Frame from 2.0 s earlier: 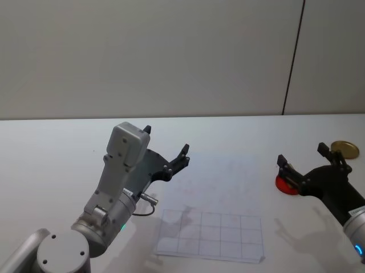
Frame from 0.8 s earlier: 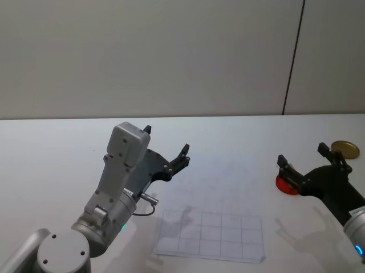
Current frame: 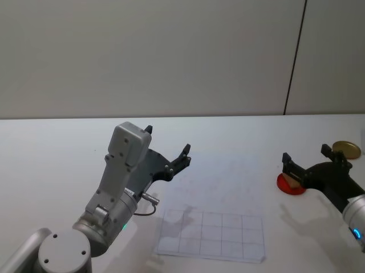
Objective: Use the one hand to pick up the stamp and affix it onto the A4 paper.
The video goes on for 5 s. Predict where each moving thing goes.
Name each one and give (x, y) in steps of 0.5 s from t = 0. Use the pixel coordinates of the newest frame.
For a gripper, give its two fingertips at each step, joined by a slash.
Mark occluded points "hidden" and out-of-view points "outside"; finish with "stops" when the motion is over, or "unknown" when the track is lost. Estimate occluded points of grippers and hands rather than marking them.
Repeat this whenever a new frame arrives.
wooden block stamp: (291, 176) (291, 176) (291, 176) (291, 176) (289, 176) (292, 179) (295, 180) (296, 165) (291, 137) (268, 142) (245, 159)
right gripper: (285, 154)/(325, 146) (290, 159)/(329, 155) (285, 163)/(321, 159) (280, 168)/(312, 164) (279, 172)/(298, 169) (285, 180)/(298, 177) (289, 180)/(301, 178) (290, 164)/(303, 162) (284, 136)/(298, 134) (261, 141)/(274, 139) (239, 160)/(251, 156)

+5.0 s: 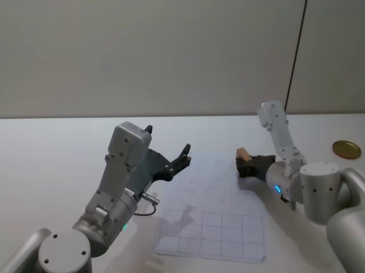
wooden block stamp: (245, 159) (239, 159) (238, 154) (238, 148) (241, 125) (254, 108) (275, 117) (290, 139) (301, 155) (302, 164) (302, 173)
white A4 paper with grid: (212, 202) (210, 198) stops
right gripper: (239, 160)/(251, 156) (233, 160)/(245, 156) (233, 154)/(245, 151) (232, 148)/(244, 145) (235, 125)/(248, 122) (248, 106)/(261, 104) (267, 116)/(282, 114) (283, 139)/(297, 137) (294, 155)/(309, 152) (289, 160)/(310, 156) (283, 166)/(312, 161)

